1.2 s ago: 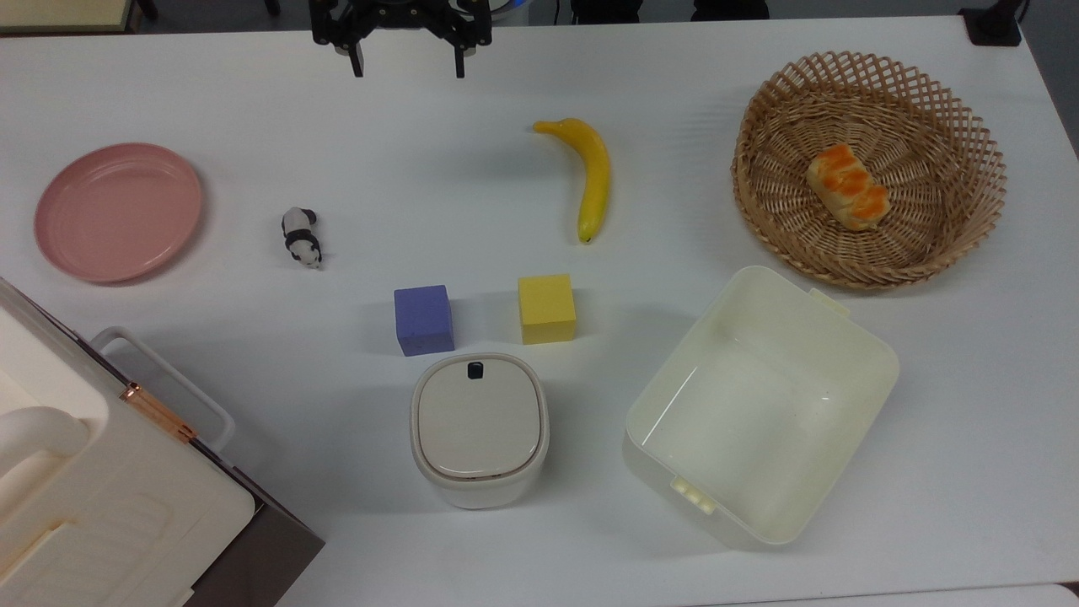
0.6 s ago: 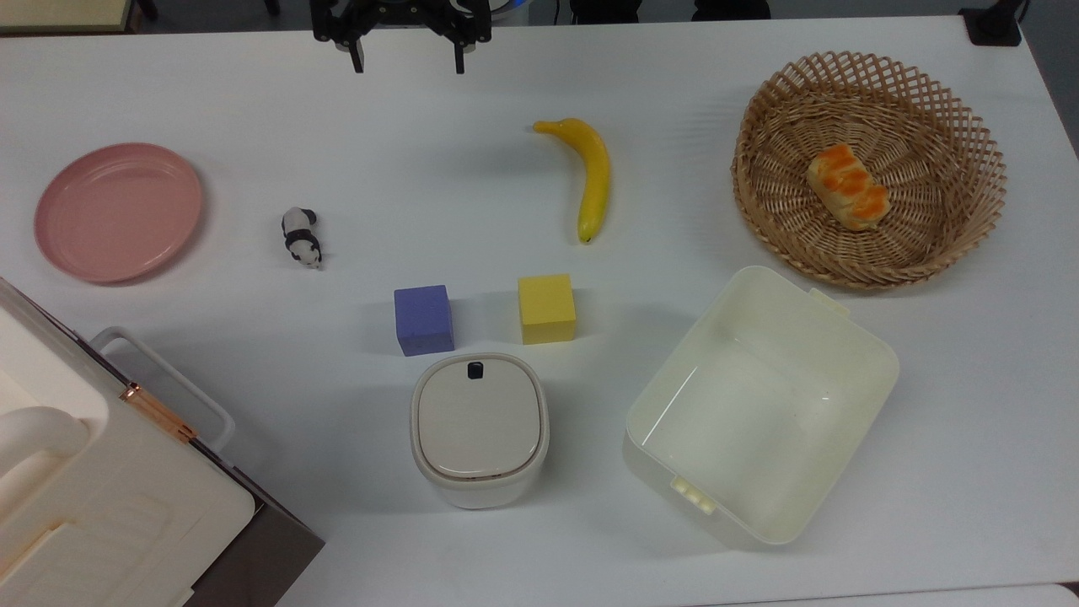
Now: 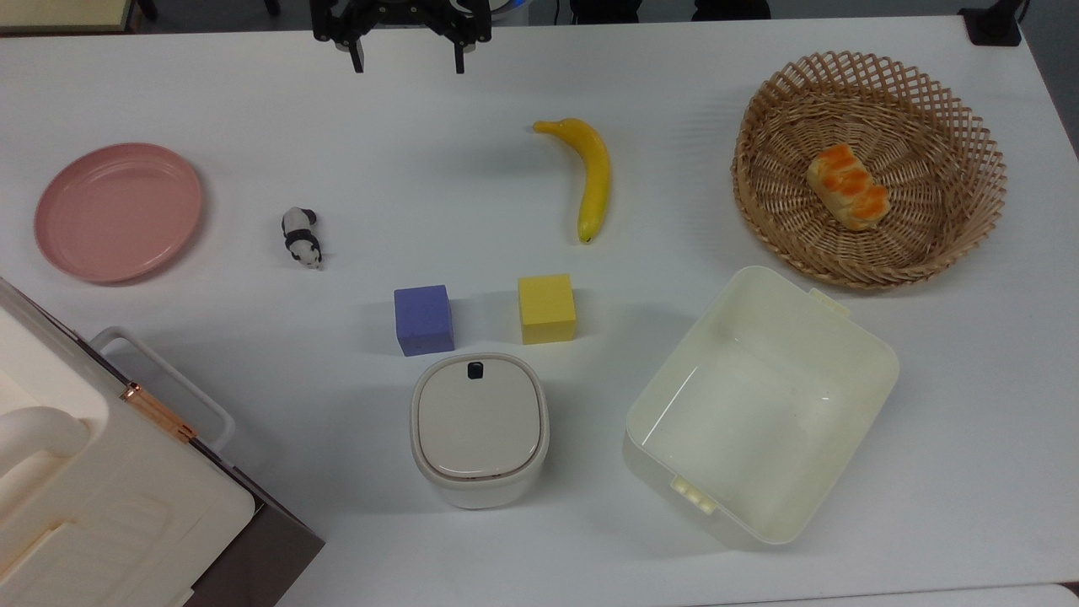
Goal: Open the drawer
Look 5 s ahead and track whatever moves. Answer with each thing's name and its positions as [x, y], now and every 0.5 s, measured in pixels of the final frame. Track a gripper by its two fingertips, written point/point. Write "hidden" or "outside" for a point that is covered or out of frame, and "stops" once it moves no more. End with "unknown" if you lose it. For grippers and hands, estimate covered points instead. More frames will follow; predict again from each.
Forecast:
gripper: [366, 68]/[457, 68] [367, 68]/[458, 68] [370, 67]/[462, 69] [375, 74]/[465, 59] [391, 96]/[462, 50] [317, 206]/[387, 172] [245, 291]/[307, 261] [193, 335]/[255, 309] [155, 369]/[212, 347] [159, 377]/[208, 357] [163, 392]/[195, 378]

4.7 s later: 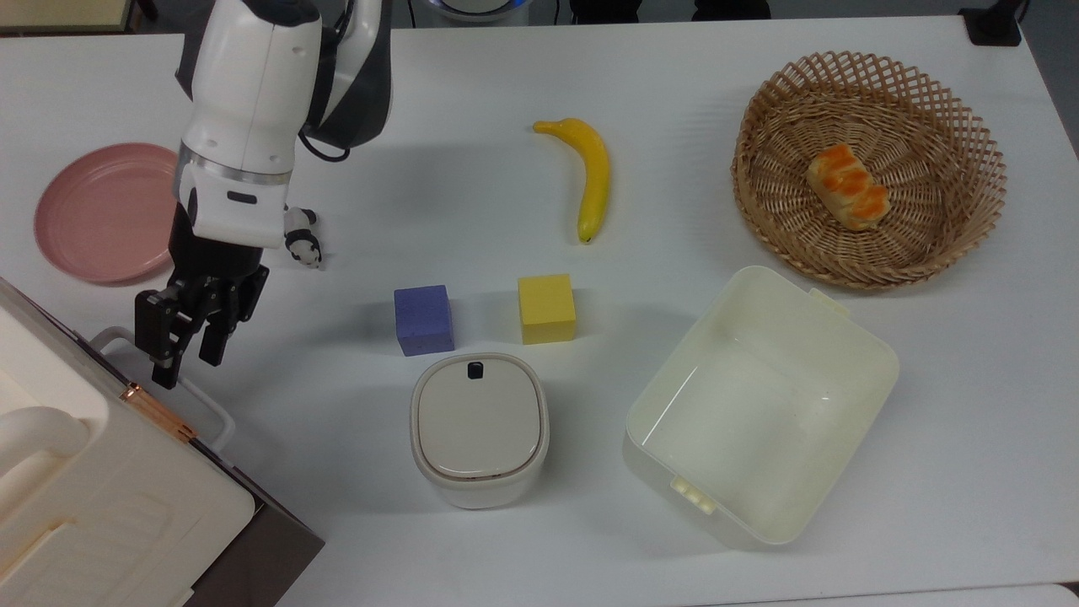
wooden drawer with white handle: [96, 443] [96, 443] [96, 443] [120, 422] [168, 381] [187, 367] stops
gripper: [163, 383]/[207, 364] [163, 391]/[188, 380] [166, 389]/[180, 383] [183, 373]/[196, 367] [241, 324]/[253, 319] [265, 307]/[277, 301] [259, 304]/[299, 286] [287, 272]/[338, 244] [369, 227]/[432, 198] [416, 141]/[500, 120] [396, 109]/[486, 103]

